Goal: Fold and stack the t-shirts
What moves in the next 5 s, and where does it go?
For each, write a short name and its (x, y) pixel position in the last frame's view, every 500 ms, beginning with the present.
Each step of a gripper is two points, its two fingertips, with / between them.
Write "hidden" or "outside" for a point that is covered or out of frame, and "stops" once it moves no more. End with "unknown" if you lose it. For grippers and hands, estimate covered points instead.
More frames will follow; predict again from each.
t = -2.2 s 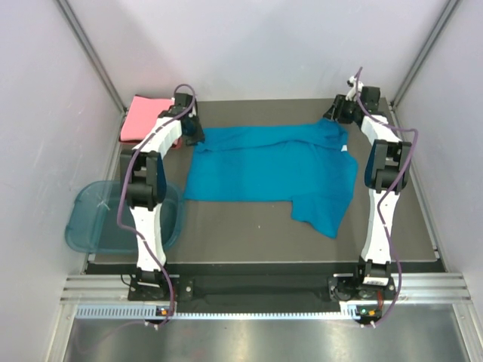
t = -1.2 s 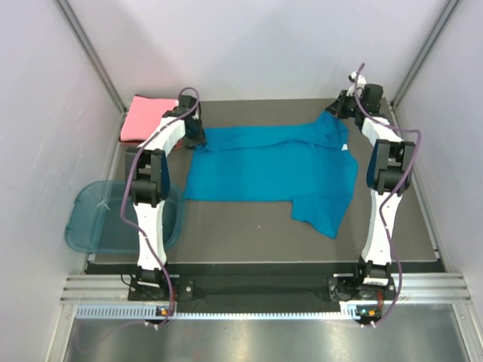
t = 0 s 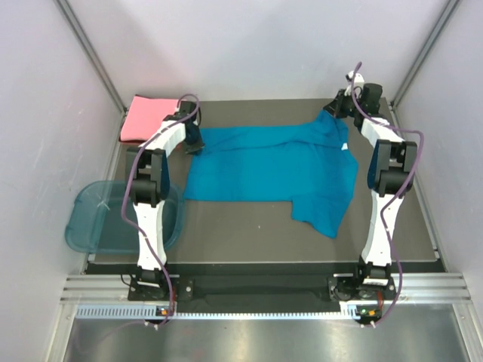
robot's left gripper: (198, 154)/(199, 154) (194, 142)/(194, 142) (194, 147)/(194, 147) (194, 148)/(194, 148) (195, 147)/(195, 147) (195, 146)/(195, 146) (196, 146)/(196, 146) stops
robot's right gripper: (323, 108)/(323, 108) (325, 106)/(325, 106) (328, 114)/(328, 114) (332, 109)/(332, 109) (333, 110)/(336, 109) (337, 128)/(343, 126) (338, 137)/(344, 135) (337, 141)/(340, 140) (334, 145)/(339, 143) (336, 141)/(336, 141) (341, 129)/(341, 129)

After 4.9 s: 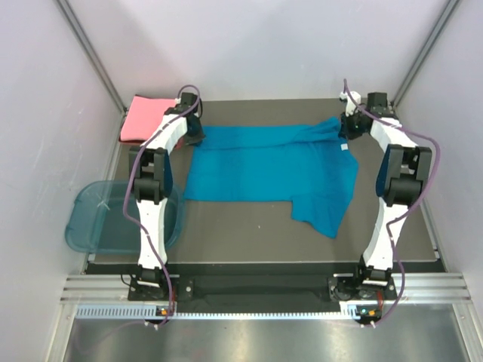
robot's right gripper: (339, 136)/(339, 136) (341, 132)/(341, 132) (339, 148)/(339, 148) (322, 142)/(328, 141) (302, 137)/(311, 135) (301, 140)/(311, 138) (304, 143)/(304, 143) (299, 148)/(299, 148) (306, 159)/(313, 158) (329, 162)/(336, 165) (332, 168)/(333, 168)

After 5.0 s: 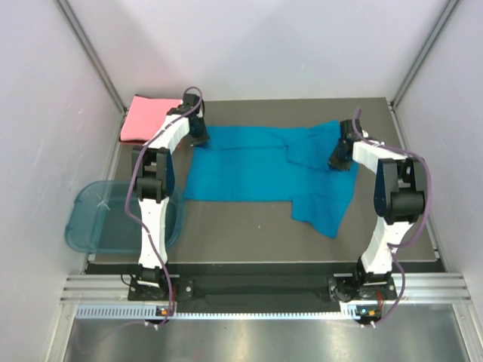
robot's left gripper: (206, 147)/(206, 147) (204, 147)/(204, 147) (204, 147)/(204, 147) (204, 147)/(205, 146) (209, 135)/(212, 134) (216, 135)/(219, 134) (215, 134)/(218, 133) (212, 133)/(215, 132) (211, 133)/(215, 132) (214, 133)/(219, 131) (267, 155)/(272, 154)
robot's right gripper: (332, 168)/(333, 168) (336, 163)/(336, 163) (336, 176)/(336, 176) (338, 143)/(345, 146) (336, 139)/(341, 141) (337, 133)/(342, 135) (340, 134)/(340, 134) (351, 137)/(351, 137) (352, 133)/(353, 134) (349, 142)/(355, 145) (333, 173)/(340, 176)

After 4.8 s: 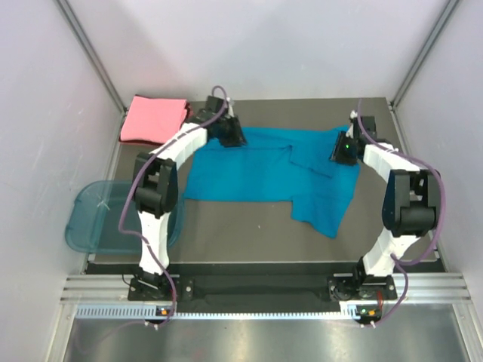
robot's left gripper: (243, 145)/(247, 144) (283, 157)/(287, 155) (287, 159)/(292, 156) (289, 160)/(294, 157) (293, 160)/(294, 160) (295, 154)/(295, 154) (290, 160)/(290, 160) (279, 160)/(284, 159) (231, 133)/(235, 131) (227, 134)/(230, 131) (219, 130)/(223, 127)
robot's right gripper: (331, 159)/(337, 161) (334, 175)/(340, 180) (334, 172)/(339, 176) (333, 174)/(337, 177) (334, 173)/(334, 173) (334, 175)/(334, 175) (328, 181)/(328, 181) (334, 159)/(342, 163) (344, 135)/(351, 137) (343, 134)/(346, 135) (354, 129)/(354, 129)

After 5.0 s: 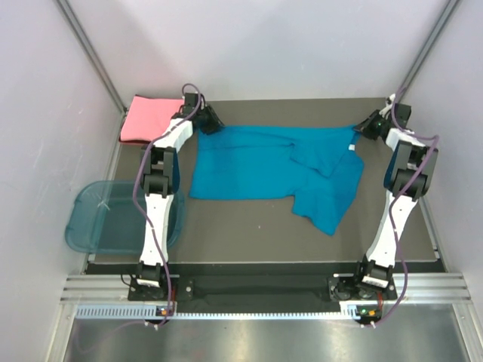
robot's left gripper: (219, 130)/(223, 127) (219, 130)/(224, 126) (205, 131)/(213, 128) (206, 163)/(215, 162) (205, 163)/(215, 162) (205, 171)/(214, 169) (203, 177)/(211, 176) (197, 181)/(204, 179) (197, 195)/(205, 190) (197, 195)/(203, 188) (189, 192)/(195, 185)
robot's right gripper: (354, 129)/(354, 129) (355, 123)/(360, 129) (364, 145)/(373, 155) (342, 203)/(350, 210) (331, 230)/(339, 239) (332, 232)/(335, 235) (333, 229)/(333, 229) (336, 206)/(336, 206) (340, 202)/(340, 202) (337, 196)/(337, 196) (338, 197)/(338, 197)

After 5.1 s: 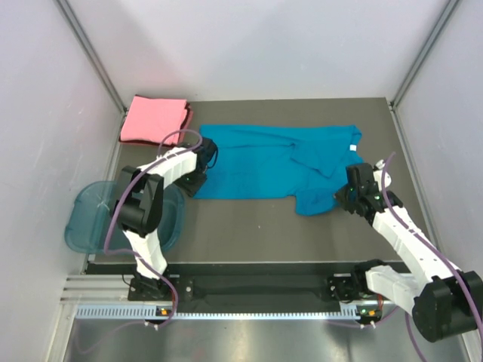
teal t-shirt: (283, 164) (283, 164) (282, 160) (281, 155) (281, 151) stops
robot's left gripper: (190, 196)/(195, 189) (196, 196)/(196, 196) (197, 186)/(197, 186) (195, 155)/(195, 155) (191, 153)/(191, 153) (193, 151)/(193, 151) (198, 148)/(198, 148) (200, 147)/(200, 147) (200, 147)/(200, 147) (200, 145)/(200, 145) (198, 145)/(203, 142)
robot's right gripper: (338, 197)/(338, 197) (340, 197)/(340, 197) (348, 186)/(348, 186) (359, 162)/(359, 162) (350, 147)/(350, 147) (346, 136)/(346, 136) (349, 129)/(349, 129) (353, 132)/(353, 132) (353, 130)/(353, 130) (354, 128)/(354, 128) (358, 131)/(358, 131)

